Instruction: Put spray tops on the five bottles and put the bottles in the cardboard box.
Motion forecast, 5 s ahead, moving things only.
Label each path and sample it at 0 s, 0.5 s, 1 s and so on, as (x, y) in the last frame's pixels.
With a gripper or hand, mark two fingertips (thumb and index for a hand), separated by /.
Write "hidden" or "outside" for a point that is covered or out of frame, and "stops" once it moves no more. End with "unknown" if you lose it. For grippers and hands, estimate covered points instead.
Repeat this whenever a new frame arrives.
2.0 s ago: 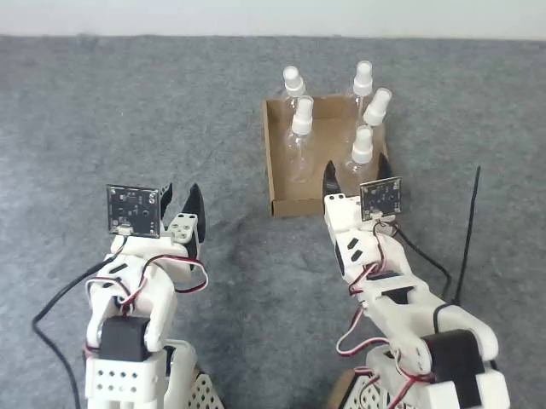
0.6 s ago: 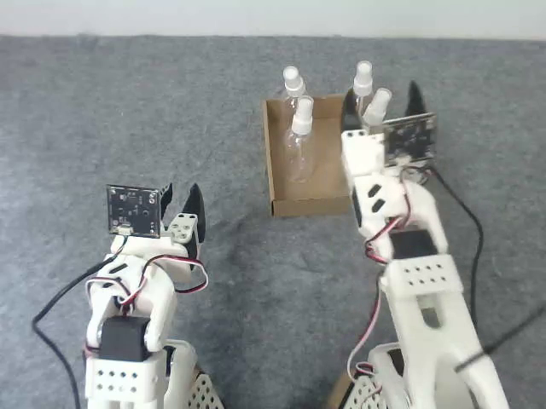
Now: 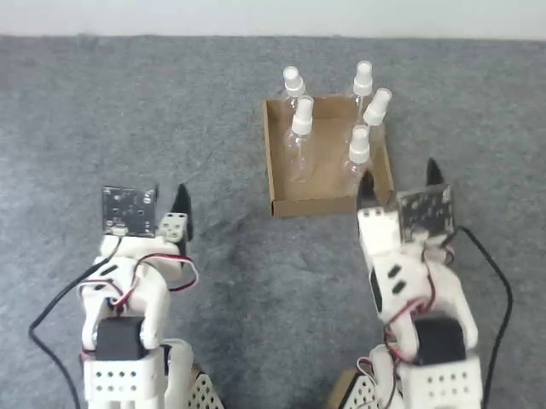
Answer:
left gripper: (156, 183)/(182, 183) (148, 209)/(173, 208) (152, 228)/(169, 227) (152, 234)/(160, 233) (154, 239)/(160, 238) (154, 239)/(160, 238) (154, 239)/(160, 238) (154, 239)/(160, 238) (154, 239)/(160, 238) (154, 239)/(160, 238) (158, 245)/(164, 245)
right gripper: (368, 170)/(432, 158) (371, 216)/(415, 209) (381, 265)/(399, 261) (395, 279)/(404, 279) stops

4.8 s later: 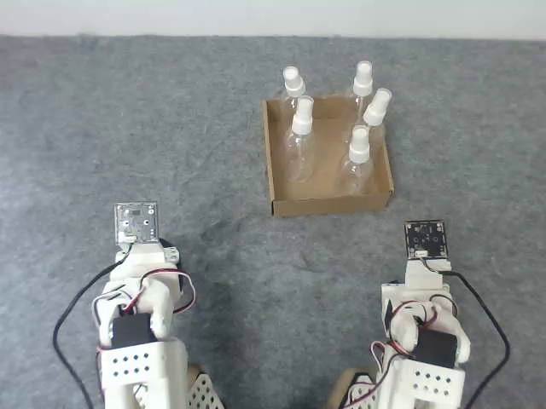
clear plastic bottle: (292, 122) (292, 122) (292, 122) (292, 122) (292, 122) (292, 122) (292, 122) (292, 122) (292, 122) (296, 121) (306, 123)
clear plastic bottle: (355, 178) (355, 178) (355, 178) (355, 178) (355, 178) (355, 178) (355, 178) (355, 178) (355, 178) (354, 174) (350, 165)
white spray top: (293, 92) (293, 92) (293, 92) (293, 92) (293, 92) (293, 92) (293, 92) (293, 92) (293, 92) (299, 90) (313, 94)
white spray top: (358, 154) (358, 154) (358, 154) (358, 154) (358, 154) (358, 154) (358, 154) (358, 154) (358, 154) (352, 146) (344, 135)
left gripper: (154, 239)/(160, 238) (164, 256)/(171, 255) stops
hand on the left: outside outside outside outside outside outside outside outside outside (386, 168)/(298, 121) (367, 137)/(299, 67)
hand on the right: outside outside outside outside outside outside outside outside outside (405, 148)/(381, 96) (373, 155)/(336, 70)

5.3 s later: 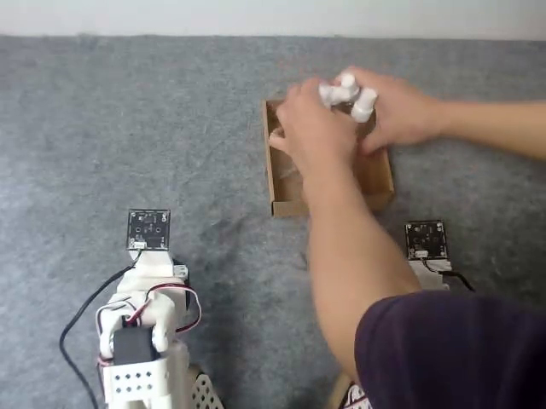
clear plastic bottle: (311, 130) (305, 128) (286, 191) (292, 240) (300, 229) (307, 217) (314, 225) (320, 234) (324, 238) (326, 235) (344, 235)
clear plastic bottle: (302, 155) hidden hidden hidden hidden hidden hidden hidden hidden (291, 241) (305, 240)
clear plastic bottle: (348, 162) (346, 160) hidden hidden hidden (295, 362) (296, 361) (296, 360) (296, 360) (289, 342) (267, 272)
clear plastic bottle: (343, 124) (357, 92) (359, 164) (348, 231) (359, 229) (370, 227) (375, 225) (381, 224) (386, 223) (390, 222) (393, 222)
clear plastic bottle: (352, 145) (363, 106) (369, 174) (357, 249) (365, 262) (374, 276) stops
white spray top: (322, 102) (292, 92) (272, 150) (281, 194) (287, 177) (292, 159) (309, 169) (325, 178) (365, 143) (473, 146) (419, 194)
white spray top: hidden (285, 104) (261, 164) (271, 208) (278, 197) (286, 186) (272, 156) (258, 127) hidden hidden (260, 273)
white spray top: (347, 97) (386, 54) (383, 119) (388, 159) (442, 117) (497, 75) (445, 97) (393, 119) (389, 107) (469, 130) (413, 200)
white spray top: (360, 115) (398, 67) (402, 122) (406, 158) (460, 117) (514, 75) (458, 95) (402, 114) (402, 97) (484, 116) (427, 192)
hand on the left: (352, 121)/(319, 81) (292, 95)/(271, 78) (278, 159)/(247, 139) (291, 206)/(257, 188) (295, 189)/(267, 174) (299, 171)/(276, 160) (283, 140)/(256, 130) (266, 109)/(236, 100) (314, 214)/(247, 191) (294, 269)/(234, 259) (303, 203)/(258, 194)
hand on the right: (363, 150)/(338, 78) (363, 101)/(357, 53) (376, 161)/(353, 130) (387, 192)/(363, 174) (433, 131)/(418, 130) (479, 70)/(472, 86) (423, 101)/(422, 103) (367, 132)/(373, 119) (365, 113)/(375, 109) (449, 125)/(444, 133) (368, 211)/(386, 195)

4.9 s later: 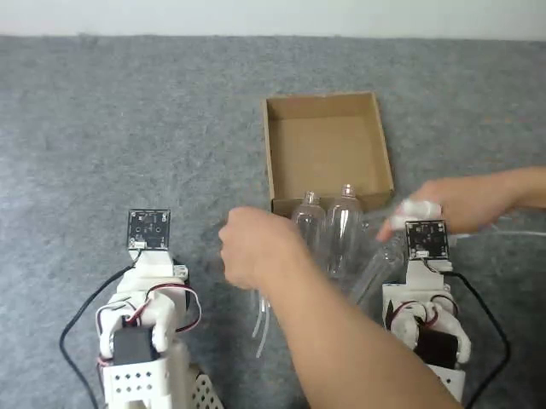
clear plastic bottle: (344, 233) (344, 241) (344, 240) (343, 236) (343, 235) (340, 241) (338, 247) stops
clear plastic bottle: (305, 239) (305, 244) hidden hidden hidden hidden (298, 262) stops
white spray top: (435, 213) (353, 117) (301, 133) (257, 178) (221, 213) stops
white spray top: (260, 273) hidden hidden hidden (255, 209) stops
white spray top: (266, 288) hidden hidden hidden (239, 251) stops
white spray top: (427, 225) (359, 100) (371, 114) (404, 163) (430, 202) stops
white spray top: (439, 217) (377, 92) (386, 104) (413, 152) (434, 190) stops
hand on the left: (292, 226)/(249, 213) (346, 113)/(296, 119) (338, 119)/(295, 130) (315, 155)/(283, 167) (302, 187)/(276, 196) (329, 203)/(291, 199) (356, 218)/(306, 201) outside outside outside outside
hand on the right: (380, 237)/(397, 220) (321, 106)/(342, 96) (335, 104)/(343, 91) (367, 134)/(358, 115) (392, 158)/(371, 135) (388, 158)/(372, 143) (385, 157)/(373, 150) outside outside outside outside

